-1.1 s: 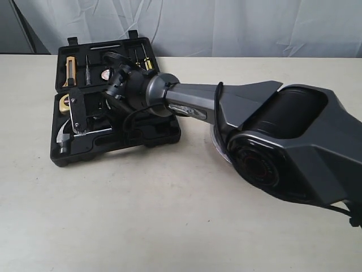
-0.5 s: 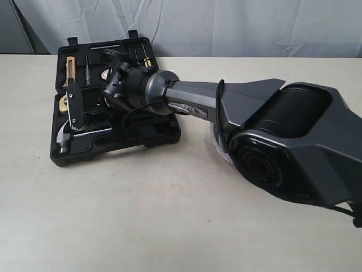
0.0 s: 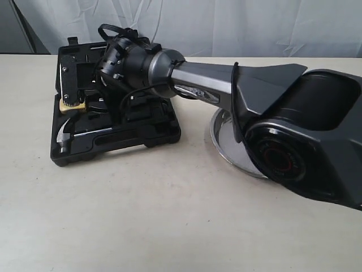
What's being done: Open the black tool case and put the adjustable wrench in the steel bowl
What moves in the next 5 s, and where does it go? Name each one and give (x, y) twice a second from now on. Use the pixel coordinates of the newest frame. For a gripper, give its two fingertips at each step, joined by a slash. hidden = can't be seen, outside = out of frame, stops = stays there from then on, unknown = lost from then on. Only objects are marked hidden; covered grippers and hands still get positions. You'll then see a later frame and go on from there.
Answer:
black-handled adjustable wrench: (131, 107) (130, 91) (201, 107) (270, 132) (277, 139) (266, 142) stops
robot's right gripper: (112, 90)/(112, 87) (130, 88)/(130, 85) (191, 91)/(192, 88) (247, 122)/(249, 119) (264, 126)/(282, 112) (272, 86)/(274, 85) (276, 74)/(276, 74) (301, 108)/(301, 108) stops

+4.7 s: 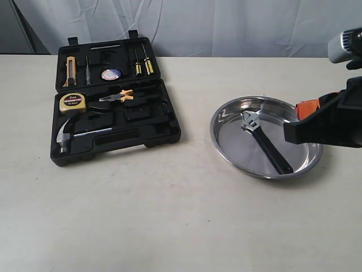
robot's right gripper: (301, 107)/(301, 107) (301, 107)/(301, 107) (301, 107)/(301, 107) (302, 107)/(302, 107) outside outside stops

